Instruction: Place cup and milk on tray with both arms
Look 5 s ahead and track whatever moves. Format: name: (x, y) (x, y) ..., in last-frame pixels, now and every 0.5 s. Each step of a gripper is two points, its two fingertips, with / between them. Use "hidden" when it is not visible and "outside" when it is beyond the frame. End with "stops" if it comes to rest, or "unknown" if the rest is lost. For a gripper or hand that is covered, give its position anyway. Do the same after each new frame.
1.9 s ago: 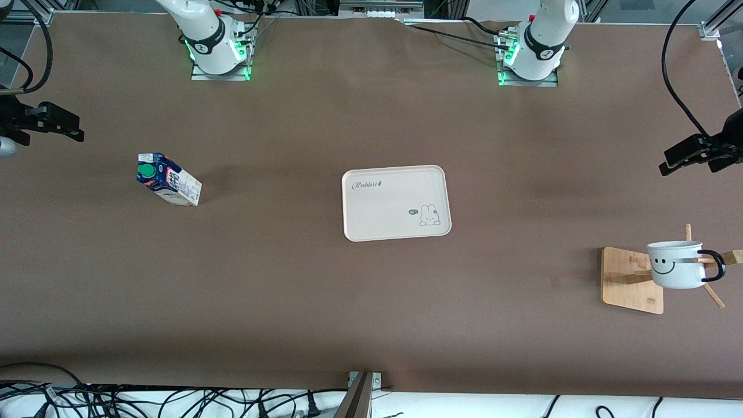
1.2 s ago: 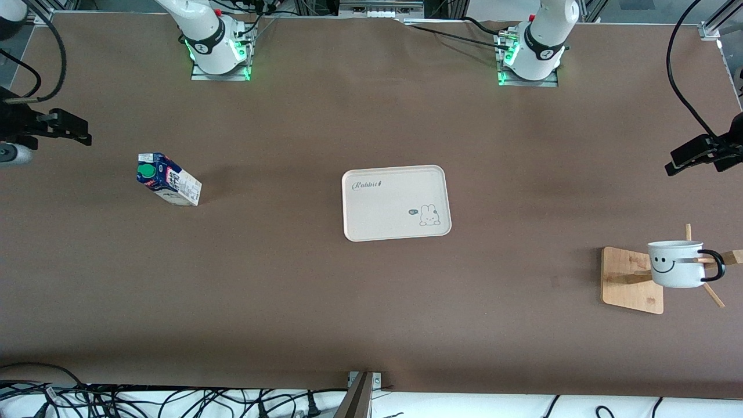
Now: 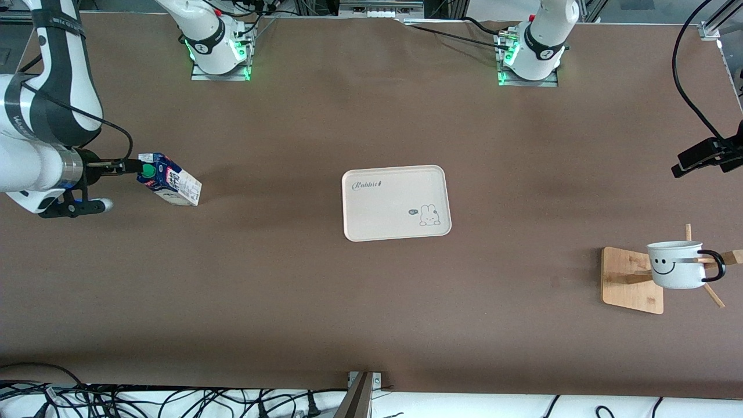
blue and white milk carton: (169, 180) (169, 180) (169, 180) (169, 180) (169, 180) (167, 179) (171, 182) (196, 186) (221, 190) (250, 193) (293, 187)
robot's left gripper: (675, 173)/(720, 168) (675, 173)/(719, 169) (675, 173)/(719, 169) (675, 173)/(720, 169) (672, 175)/(716, 170) (670, 175)/(714, 171) (665, 180)/(709, 177) (662, 182)/(706, 179) (650, 195)/(693, 193) (645, 211)/(690, 210) (628, 223)/(671, 222)
robot's right gripper: (101, 171)/(139, 168) (120, 172)/(155, 169) (126, 171)/(160, 169) (126, 170)/(159, 169) (134, 169)/(158, 168) (138, 169)/(157, 169) (135, 171)/(153, 172) (129, 170)/(150, 170) (180, 170)/(201, 167) (222, 173)/(243, 171) (283, 167)/(303, 166)

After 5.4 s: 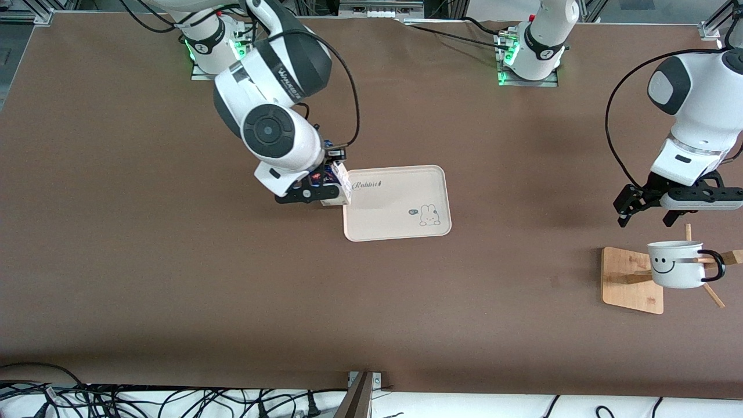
blue and white milk carton: (330, 182) (347, 186) (355, 187) hidden hidden hidden (362, 183) stops
white smiley mug: (680, 265) (680, 265) (680, 265) (680, 265) (680, 265) (680, 265) (681, 265) (682, 267) (685, 269) (678, 270) (665, 262)
robot's left gripper: (623, 224)/(664, 224) (621, 229)/(663, 229) (618, 235)/(660, 237) (622, 241)/(660, 243) (632, 245)/(659, 246) (638, 248)/(657, 248) (642, 249)/(656, 249) (650, 249)/(653, 249) (652, 250)/(655, 250) (648, 252)/(651, 252) (632, 242)/(635, 242)
robot's right gripper: (310, 163)/(329, 162) (333, 166)/(351, 163) (339, 175)/(356, 173) (348, 170)/(365, 169) (349, 172)/(367, 171) (341, 173)/(376, 172) (320, 155)/(360, 157) (239, 153)/(283, 159) (161, 168)/(201, 180) (116, 165)/(158, 173) (49, 161)/(97, 163)

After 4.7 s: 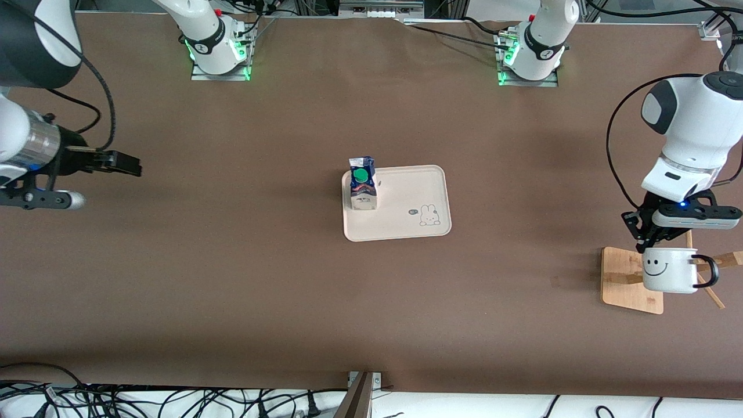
white smiley mug: (673, 269) (661, 258) (612, 230) (556, 213) (502, 205) (479, 199) (456, 192) (442, 189) (435, 190) (427, 193) (427, 193)
robot's left gripper: (641, 251)/(644, 251) (631, 237)/(634, 237) (596, 205)/(599, 206) (537, 180)/(540, 180) (488, 176)/(491, 177) (454, 170)/(455, 171) (436, 165)/(438, 166) (432, 166)/(434, 167) (423, 167)/(427, 169) (415, 170)/(439, 180) (487, 196)/(525, 202)
robot's right gripper: (95, 168)/(139, 172) (39, 153)/(87, 156) (38, 147)/(86, 151) (22, 148)/(72, 153) (22, 145)/(74, 148) (26, 147)/(78, 148) (26, 148)/(77, 149) (25, 150)/(77, 152) (30, 151)/(81, 152) stops

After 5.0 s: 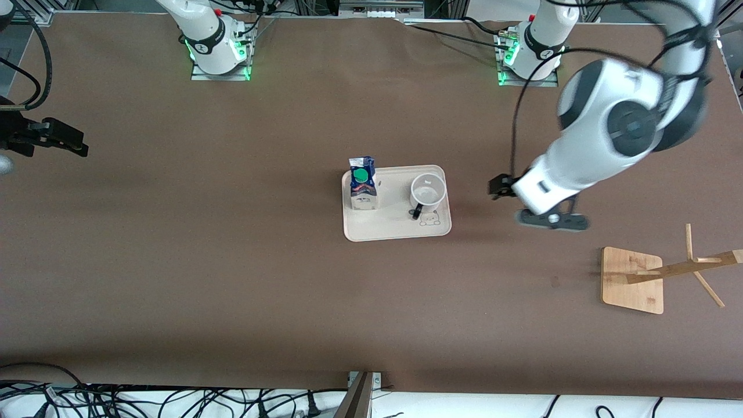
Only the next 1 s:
robot's left gripper: (494, 195)/(532, 200) (603, 162)/(647, 163) (612, 158)/(657, 157)

